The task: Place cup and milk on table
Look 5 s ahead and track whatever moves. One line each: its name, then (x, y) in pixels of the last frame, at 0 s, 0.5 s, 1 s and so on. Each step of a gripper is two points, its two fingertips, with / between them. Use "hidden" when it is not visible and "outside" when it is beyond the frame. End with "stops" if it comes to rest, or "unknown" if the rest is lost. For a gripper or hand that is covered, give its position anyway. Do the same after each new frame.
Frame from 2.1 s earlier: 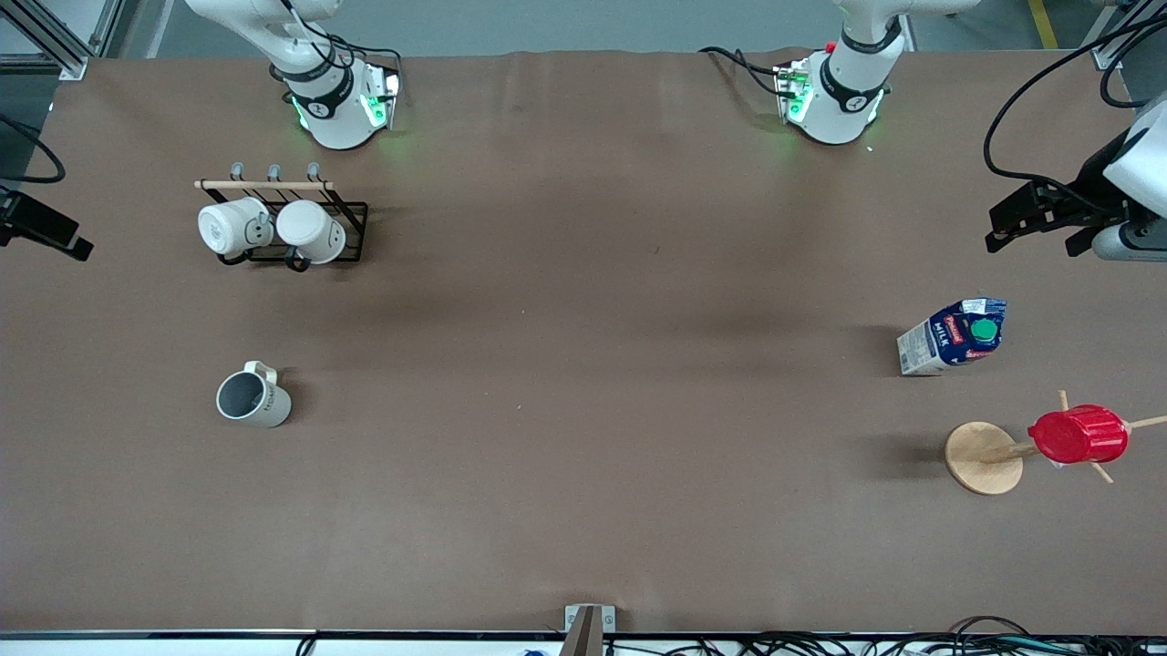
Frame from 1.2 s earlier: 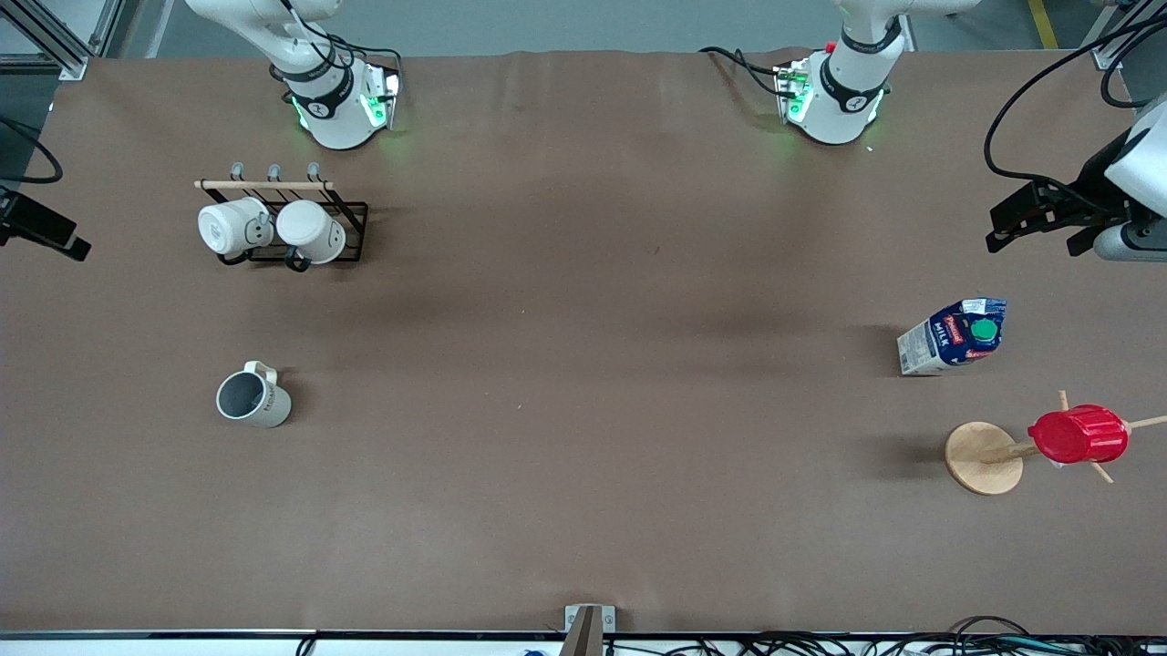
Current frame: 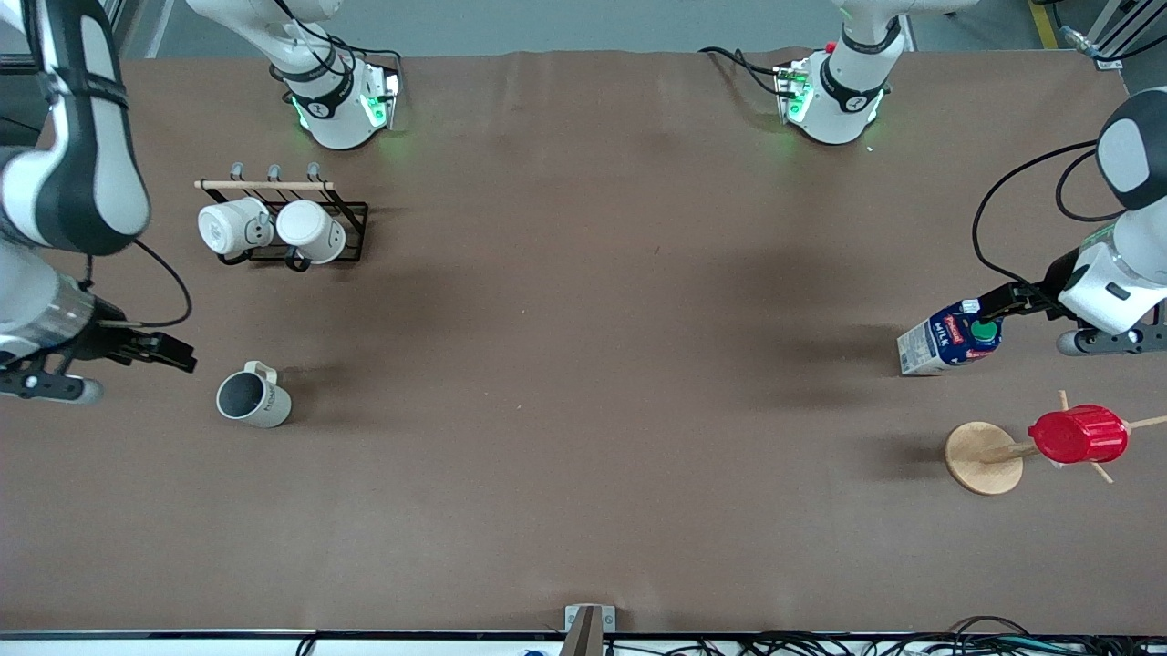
grey-white mug: (253, 395) (253, 395) (253, 395) (255, 396) (257, 397) (325, 387) (440, 362) (544, 346) (576, 346) stops
blue and white milk carton: (950, 337) (950, 337) (950, 337) (950, 337) (950, 337) (952, 337) (961, 335) (940, 343) (857, 351) (770, 349) (693, 348)
robot's left gripper: (984, 319)/(1046, 315) (974, 331)/(1033, 329) (956, 339)/(1012, 337) (957, 337)/(1013, 334) (963, 332)/(1014, 331) (966, 331)/(997, 330) (981, 328)/(1005, 328) (969, 336)/(996, 338) (872, 343)/(899, 348) (772, 335)/(796, 340) (695, 348)/(719, 351)
robot's right gripper: (133, 359)/(190, 366) (170, 384)/(221, 391) (190, 392)/(236, 397) (210, 396)/(238, 399) (226, 400)/(228, 400) (273, 394)/(275, 394) (419, 362)/(421, 362) (538, 347)/(541, 347) (553, 348)/(555, 348) (546, 346)/(565, 348) (501, 357)/(553, 365)

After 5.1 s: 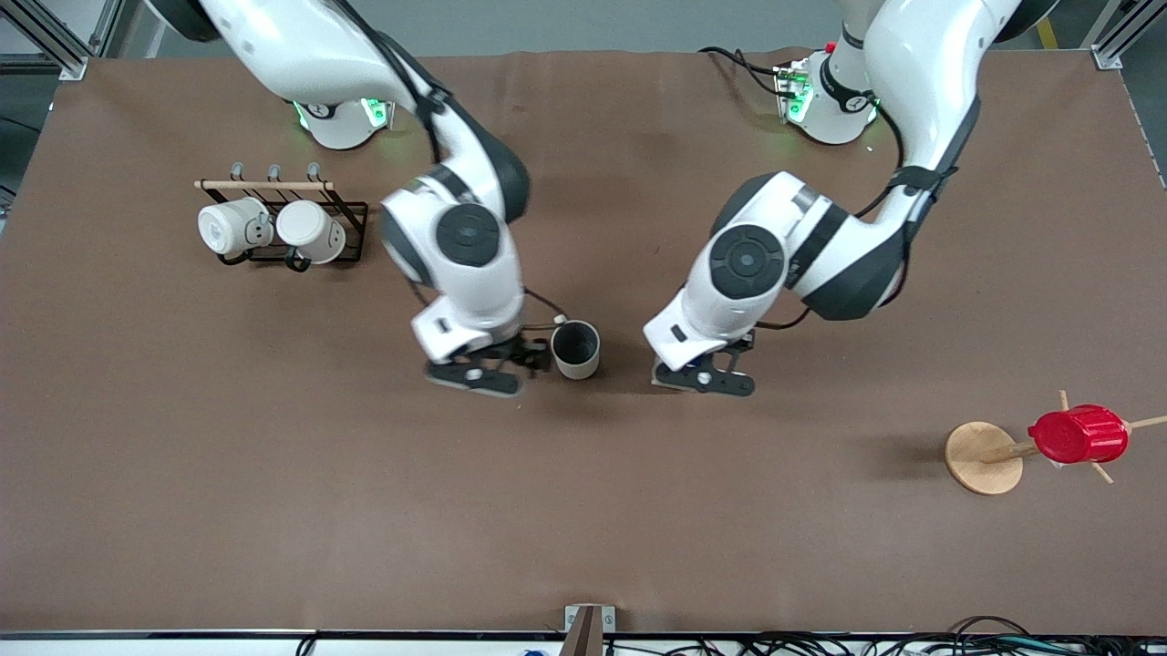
blue and white milk carton: (680, 348) hidden hidden (642, 339) stops
robot's left gripper: (682, 345)/(706, 348) (639, 333)/(662, 335) (635, 331)/(658, 332) (633, 330)/(656, 332) (631, 329)/(654, 331) (616, 330)/(674, 334) (708, 315)/(775, 312) (853, 288)/(922, 283) (957, 271)/(1030, 270) (976, 255)/(1054, 259) (985, 257)/(1063, 261)
robot's right gripper: (475, 361)/(530, 372) (220, 336)/(285, 363) (17, 240)/(91, 260) outside/(71, 247) (14, 233)/(90, 246) stops

